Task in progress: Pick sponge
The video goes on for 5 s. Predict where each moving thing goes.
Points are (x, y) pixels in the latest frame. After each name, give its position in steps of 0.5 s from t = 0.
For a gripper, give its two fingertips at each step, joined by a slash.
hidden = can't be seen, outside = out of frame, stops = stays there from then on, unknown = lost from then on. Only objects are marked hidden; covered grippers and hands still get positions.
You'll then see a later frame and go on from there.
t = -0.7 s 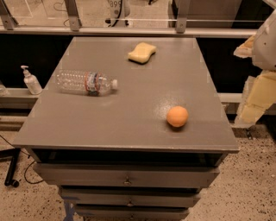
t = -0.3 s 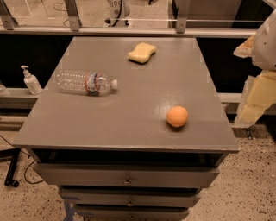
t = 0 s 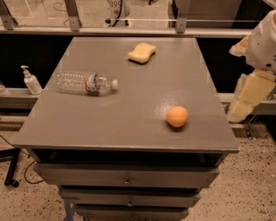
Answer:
robot gripper: (230, 119)/(231, 52) (206, 98)/(214, 42) (183, 81)/(196, 33) (166, 71)/(183, 28) (163, 72)/(180, 29) (145, 75)/(166, 38) (126, 73)/(149, 42) (119, 67)/(143, 42) (123, 65)/(146, 43) (129, 65)/(152, 43) (133, 61)/(151, 44)

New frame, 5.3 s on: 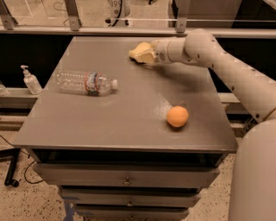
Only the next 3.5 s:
yellow sponge: (143, 52) (146, 49) (150, 44) (154, 39) (157, 38) (154, 41) (146, 45) (141, 47)
robot gripper: (136, 58)/(150, 44) (140, 54)/(150, 43) (144, 49)/(154, 38) (149, 43)/(158, 33) (153, 41)/(161, 32) (150, 45)/(157, 35) (143, 50)/(150, 38) (138, 52)/(146, 40)

